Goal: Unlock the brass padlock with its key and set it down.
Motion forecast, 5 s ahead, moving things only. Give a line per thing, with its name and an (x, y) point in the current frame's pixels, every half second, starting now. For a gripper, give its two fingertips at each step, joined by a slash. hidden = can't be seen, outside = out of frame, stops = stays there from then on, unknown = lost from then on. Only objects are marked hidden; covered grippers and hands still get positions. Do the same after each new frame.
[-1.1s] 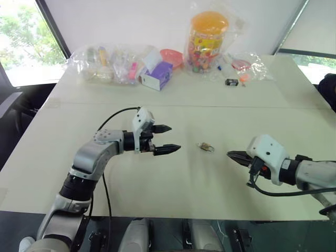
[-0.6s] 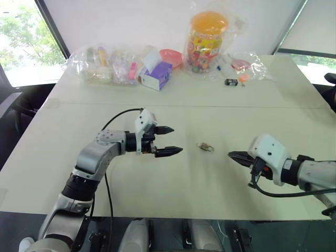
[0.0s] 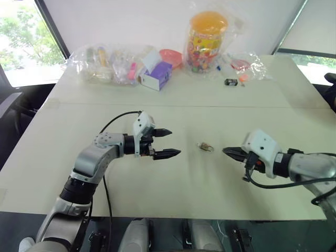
brass padlock with key: (206, 147) (206, 147) (205, 147) (201, 146) (196, 140) (195, 142) (195, 142) (196, 141) (198, 140) (196, 143) (195, 142)
left gripper: (173, 133)/(182, 151) (174, 131)/(183, 150) (173, 130)/(183, 149) (174, 129)/(183, 149) (178, 129)/(186, 145) (182, 136)/(186, 144) (184, 140)/(187, 145) (187, 140)/(189, 142) (189, 138)/(190, 140) (188, 141)/(189, 146) (190, 137)/(195, 147)
right gripper: (223, 149)/(222, 151) (212, 138)/(202, 158) (208, 139)/(199, 154) (200, 142)/(197, 150) (194, 134)/(193, 143) (192, 137)/(192, 146) (191, 137)/(192, 147) (192, 135)/(192, 146) (195, 134)/(193, 144) (192, 137)/(192, 148) (191, 137)/(192, 147)

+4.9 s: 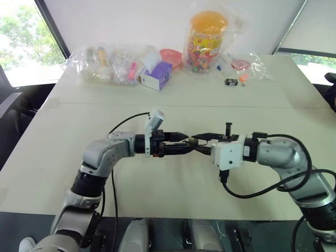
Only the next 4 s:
brass padlock with key: (195, 142) (194, 142) (190, 142) (185, 141) (187, 140) (188, 140) (188, 143) stops
left gripper: (189, 137)/(194, 149) (193, 140)/(197, 142) (190, 139)/(193, 142) (186, 139)/(189, 142) (187, 138)/(191, 141) (188, 137)/(192, 141) (188, 141)/(192, 145) stops
right gripper: (191, 137)/(192, 148) (190, 138)/(191, 147) (194, 136)/(193, 146) (199, 134)/(196, 144) (194, 135)/(193, 138) (195, 139)/(195, 142) (203, 137)/(202, 139) (193, 130)/(192, 132) (193, 142)/(193, 144)

